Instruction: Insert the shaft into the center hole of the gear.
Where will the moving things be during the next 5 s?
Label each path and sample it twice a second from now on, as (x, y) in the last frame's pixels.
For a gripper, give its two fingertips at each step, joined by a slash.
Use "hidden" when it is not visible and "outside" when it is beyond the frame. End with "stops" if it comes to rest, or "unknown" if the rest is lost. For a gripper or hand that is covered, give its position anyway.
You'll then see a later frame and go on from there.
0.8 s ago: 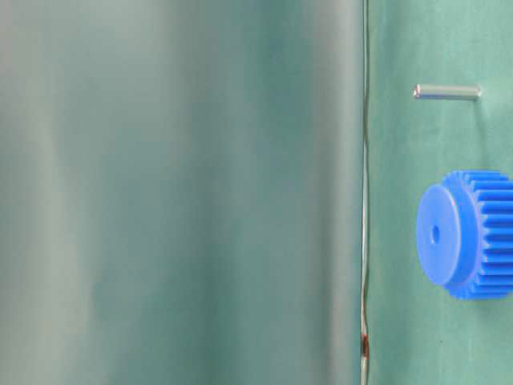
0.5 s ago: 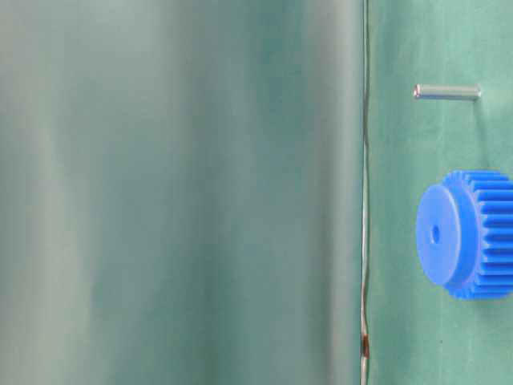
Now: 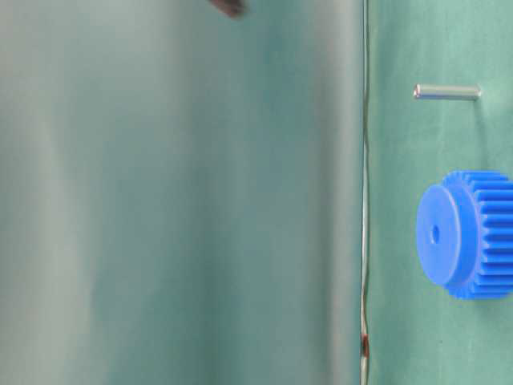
silver metal shaft: (447, 92) (447, 92) (447, 92) (447, 92) (443, 91) (418, 87) (393, 82) (375, 108) (370, 182) (384, 213) (406, 232)
black robot gripper: (241, 11)/(230, 10) (391, 70)/(359, 78) (406, 78)/(382, 84) (420, 85)/(405, 90) (426, 91)/(418, 95) (400, 86)/(393, 91) (374, 82)/(367, 87) (355, 108)/(348, 113) (348, 181)/(342, 185) (362, 214)/(356, 217) (385, 234)/(379, 237)

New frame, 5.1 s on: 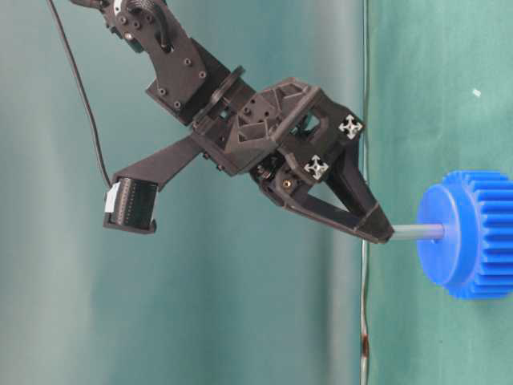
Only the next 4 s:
silver metal shaft: (410, 232) (405, 232) (399, 232) (398, 237) (388, 251) (410, 233) (410, 233) (440, 234) (454, 235)
black robot gripper: (390, 234)/(384, 237) (384, 234)/(378, 237) (378, 233)/(372, 237) (378, 239)/(371, 242) (368, 251)/(362, 255) (389, 234)/(383, 238) (390, 233)/(384, 237) (420, 234)/(414, 239) (434, 235)/(429, 240)

